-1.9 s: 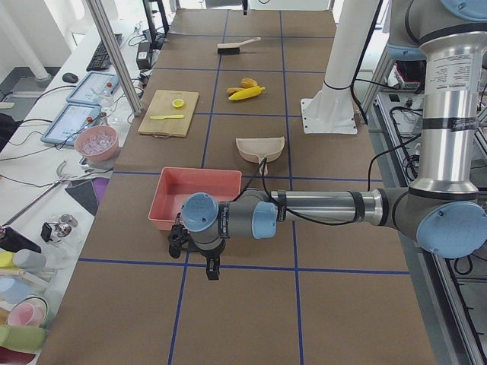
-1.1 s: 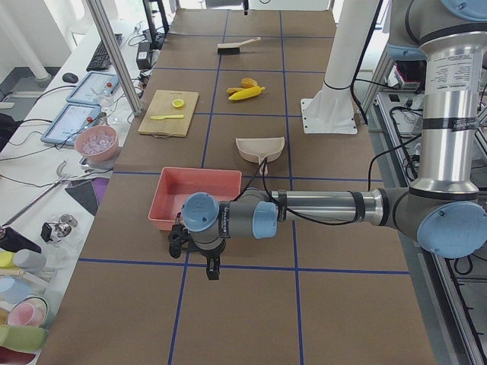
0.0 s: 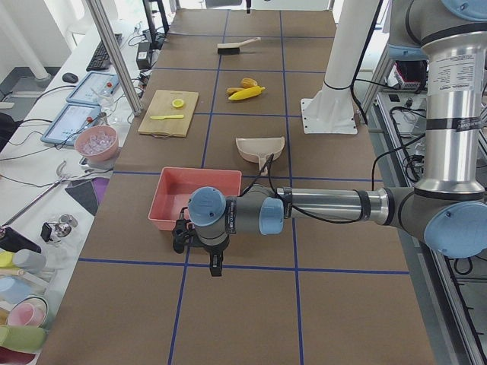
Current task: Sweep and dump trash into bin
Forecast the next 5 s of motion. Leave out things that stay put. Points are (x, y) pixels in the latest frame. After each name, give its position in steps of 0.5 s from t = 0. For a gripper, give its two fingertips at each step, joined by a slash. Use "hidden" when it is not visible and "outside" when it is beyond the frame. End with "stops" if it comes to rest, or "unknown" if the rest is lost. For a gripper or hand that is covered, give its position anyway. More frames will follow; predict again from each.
robot's left gripper: (219, 269)/(220, 241) (216, 266)/(218, 238) (209, 239)/(212, 213) (198, 198)/(207, 175) (197, 164)/(214, 148) (210, 150)/(228, 139) (226, 140)/(245, 132) (243, 141)/(263, 139) (251, 148)/(271, 146) (253, 156)/(273, 154) (256, 160)/(276, 158)
robot's right gripper: (249, 15)/(247, 10) (255, 14)/(256, 9) (257, 23)/(258, 17) (258, 31)/(259, 24) (254, 36)/(255, 29) (252, 41)/(252, 34) (255, 45)/(255, 38) (257, 47)/(257, 42) (257, 46)/(257, 44) (255, 47)/(254, 44) (251, 46)/(251, 44)

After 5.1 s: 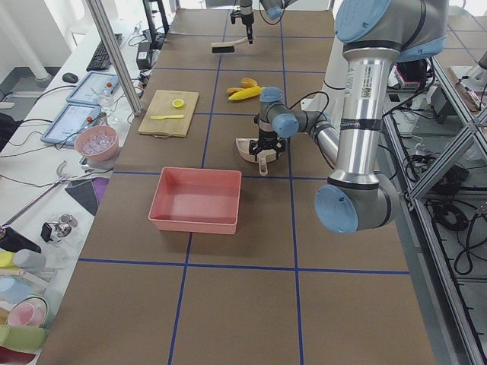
beige dustpan: (260, 151) (260, 151) (260, 151) (260, 151) (260, 151) (261, 147) (261, 142) (255, 131) (246, 124) (237, 117) (237, 113)
hand brush with black bristles: (230, 46) (228, 42) (227, 39) (226, 36) (227, 35) (229, 36) (230, 36) (230, 54) (235, 59) (240, 62) (245, 64)
robot's left gripper: (256, 161)/(276, 159) (256, 165)/(275, 163) (256, 167)/(275, 165) (257, 168)/(276, 167) (257, 166)/(275, 165) (263, 164)/(270, 163) (265, 156)/(272, 156) (259, 144)/(266, 143) (239, 133)/(246, 133) (231, 127)/(238, 127) (237, 121)/(243, 121)
robot's right gripper: (251, 46)/(251, 43) (251, 44)/(251, 42) (249, 41)/(249, 39) (248, 38)/(248, 36) (250, 35)/(250, 33) (255, 33)/(254, 32) (253, 36)/(253, 36) (252, 53)/(252, 53) (260, 63)/(259, 63) (263, 63)/(263, 63) (265, 62)/(265, 62)

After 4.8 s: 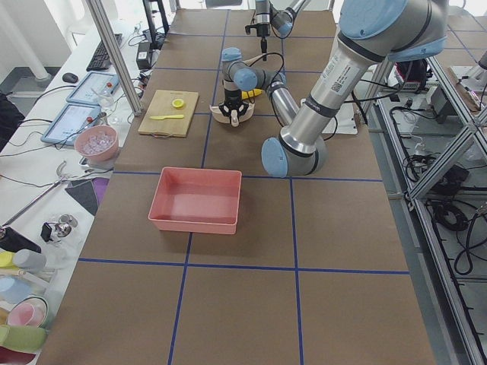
beige dustpan: (232, 113) (243, 112) (245, 111) (246, 111) (247, 111) (247, 111) (247, 111) (246, 111) (245, 111) stops
hand brush with black bristles: (243, 64) (246, 65) (252, 70) (258, 75) (260, 80) (259, 85) (258, 84) (253, 79) (245, 73) (236, 67) (235, 71)
yellow corn cob: (247, 94) (247, 94) (247, 95) (247, 96) (248, 100) (249, 104) (249, 105) (248, 106) stops
tan ginger root: hidden (237, 90) (236, 91) (235, 92) (233, 94) (230, 96) stops
robot's left gripper: (232, 123)/(238, 122) (242, 121)/(248, 121) (245, 121)/(251, 120) (245, 121)/(251, 120) (245, 121)/(251, 121) (245, 121)/(251, 121) (245, 122)/(251, 121) (245, 122)/(251, 122) stops
robot's right gripper: (264, 62)/(264, 63) (267, 63)/(268, 63) (273, 69)/(273, 69) (277, 74)/(278, 74) (279, 81)/(279, 81) (279, 92)/(279, 92) (280, 95)/(281, 95) (277, 80)/(277, 80) (266, 63)/(266, 62) (259, 59)/(258, 58) (257, 68)/(256, 67)

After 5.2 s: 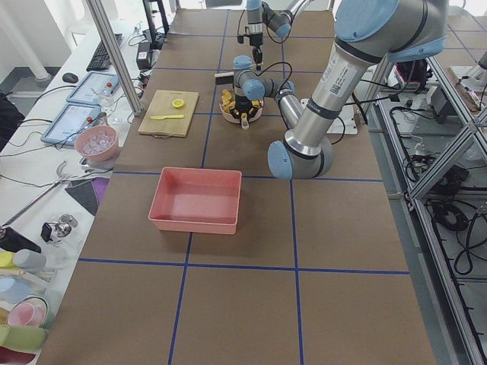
hand brush with black bristles: (236, 75) (240, 84) (241, 88) (243, 91) (246, 93) (243, 89) (238, 83) (233, 80) (234, 84) (236, 89) (236, 92)
tan ginger root: (227, 97) (225, 100) (225, 103) (226, 105) (226, 107) (227, 106) stops
robot's right gripper: (259, 72)/(258, 71) (263, 80)/(262, 79) (265, 86)/(264, 85) (268, 87)/(267, 86) (271, 92)/(271, 91) (270, 89)/(269, 88) (261, 75)/(260, 74) (257, 76)/(256, 74) (256, 80)/(255, 78) (259, 86)/(258, 84) (261, 88)/(260, 86)

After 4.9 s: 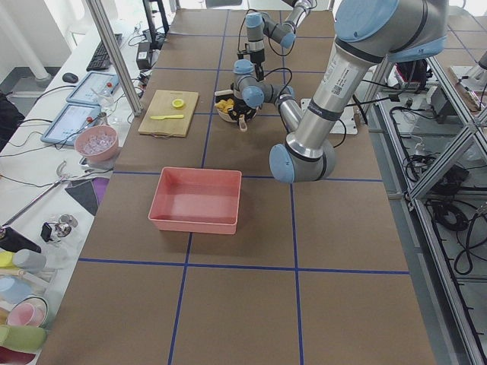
beige dustpan: (237, 113) (235, 110) (233, 106) (218, 100) (200, 95) (183, 91) (173, 110) (163, 129) (173, 159) (185, 191) (185, 208)
hand brush with black bristles: (237, 93) (233, 89) (220, 73) (222, 61) (228, 51) (234, 42) (236, 45) (239, 48) (240, 50) stops
yellow corn cob: (240, 109) (239, 107) (236, 102) (223, 97) (207, 91) (192, 87) (182, 106) (172, 126) (182, 155) (194, 185) (192, 205)
brown potato: (229, 109) (228, 107) (226, 102) (212, 98) (197, 94) (181, 91) (171, 110) (160, 129) (168, 160) (179, 192) (177, 209)
tan ginger root: (224, 104) (222, 101) (221, 96) (208, 91) (191, 86) (176, 84) (165, 103) (155, 122) (163, 151) (172, 182) (173, 200)
robot's left gripper: (239, 125)/(245, 124) (238, 123)/(244, 122) (236, 119)/(242, 118) (231, 113)/(237, 112) (209, 108)/(215, 107) (195, 110)/(202, 109) (183, 125)/(191, 123) (180, 150)/(188, 147) (189, 180)/(198, 177) (199, 213)/(208, 211) (199, 234)/(209, 231)
robot's right gripper: (261, 88)/(260, 86) (258, 85)/(257, 83) (245, 70)/(244, 68) (240, 54)/(240, 53) (249, 46)/(249, 44) (254, 41)/(254, 39) (255, 42)/(255, 40) (259, 47)/(259, 45) (261, 50)/(261, 48) stops

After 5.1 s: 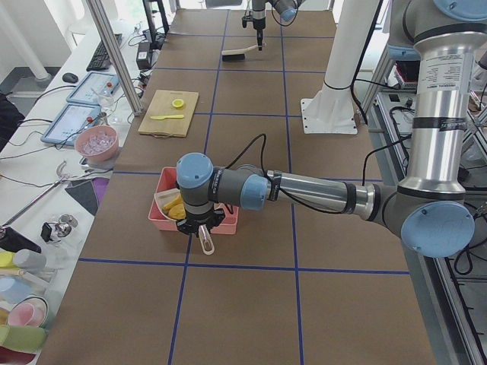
beige dustpan: (185, 210) (188, 211) (191, 212) (195, 214) (195, 214) (191, 214) (175, 202) (156, 188) (158, 161) (172, 127) (210, 121)
yellow corn cob: (192, 207) (196, 206) (200, 204) (204, 203) (205, 205) (205, 208) stops
brown potato: (177, 211) (179, 205) (180, 199) (177, 193) stops
tan ginger root: (173, 202) (189, 197) (206, 192) (216, 190) stops
robot's left gripper: (198, 234)/(208, 232) (196, 235)/(206, 233) (195, 229)/(205, 228) (194, 224)/(204, 223) (195, 223)/(205, 222) (192, 222)/(203, 221) (179, 220)/(190, 219) (175, 209)/(185, 206) (177, 179)/(186, 176) (182, 144)/(190, 143) (210, 136)/(218, 135)
robot's right gripper: (260, 52)/(260, 48) (260, 52)/(260, 45) (256, 47)/(256, 40) (248, 31)/(247, 24) (249, 17)/(249, 10) (249, 15)/(250, 7) (248, 14)/(248, 6) (244, 14)/(244, 7) (237, 12)/(238, 5) stops

